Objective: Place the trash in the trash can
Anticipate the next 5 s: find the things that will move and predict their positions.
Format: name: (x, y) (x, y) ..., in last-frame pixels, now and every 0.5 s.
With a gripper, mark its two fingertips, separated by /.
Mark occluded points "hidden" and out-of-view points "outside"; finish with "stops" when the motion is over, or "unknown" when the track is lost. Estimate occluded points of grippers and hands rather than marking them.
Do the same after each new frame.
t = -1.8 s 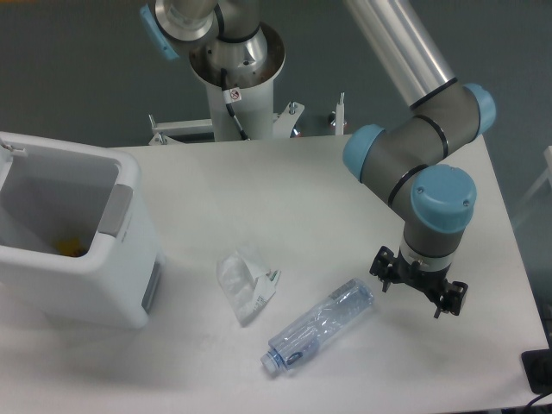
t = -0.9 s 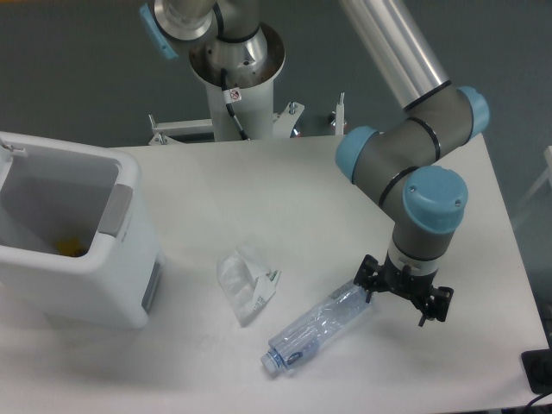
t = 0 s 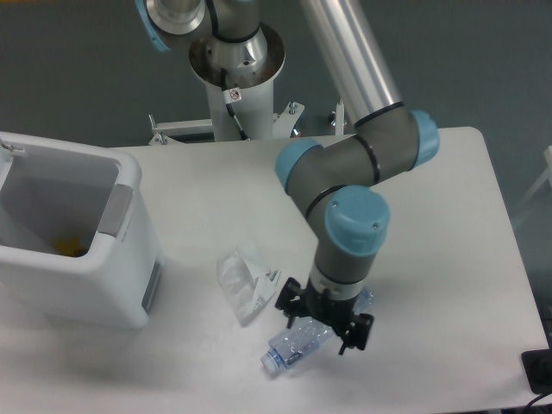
clear plastic bottle: (319, 325) (319, 325) (319, 325) (316, 325) (315, 329) (272, 326) (207, 307) (114, 242) (53, 212) (14, 200) hidden
gripper: (339, 349)/(291, 325) (308, 360)/(264, 333) (311, 361)/(272, 332) (299, 357)/(280, 343) (302, 363)/(287, 351) (283, 376)/(261, 363) (205, 351)/(182, 331) (110, 263)/(88, 232) outside outside (27, 244)/outside

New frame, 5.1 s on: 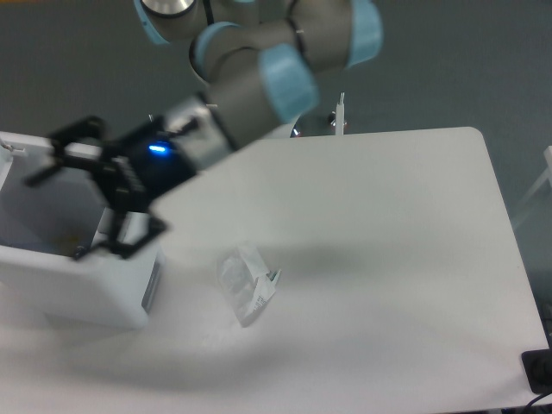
crumpled white plastic wrapper: (247, 285) (247, 285) (247, 285) (247, 285) (244, 286) (234, 294) (224, 302) (191, 296) (81, 241) (67, 233) (79, 238)
gripper: (60, 250)/(23, 181) (252, 310)/(202, 265) (293, 310)/(244, 289) (267, 278)/(223, 260) (257, 264)/(230, 252) (248, 267)/(248, 267) (264, 290)/(264, 290) (228, 294)/(228, 294) (117, 229)/(117, 229) (40, 186)/(34, 179) (68, 206)/(33, 160)

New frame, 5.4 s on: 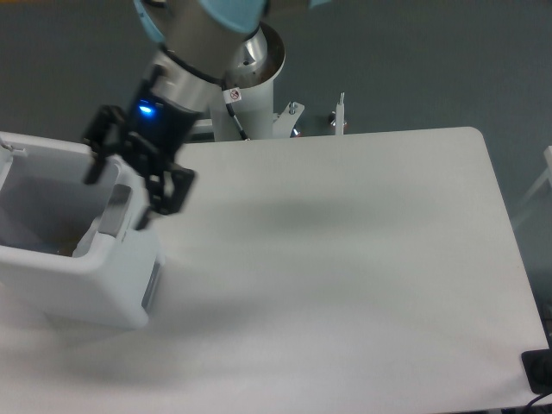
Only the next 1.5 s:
gripper: (130, 221)/(86, 179) (303, 267)/(249, 238) (378, 289)/(326, 270) (408, 302)/(358, 283)

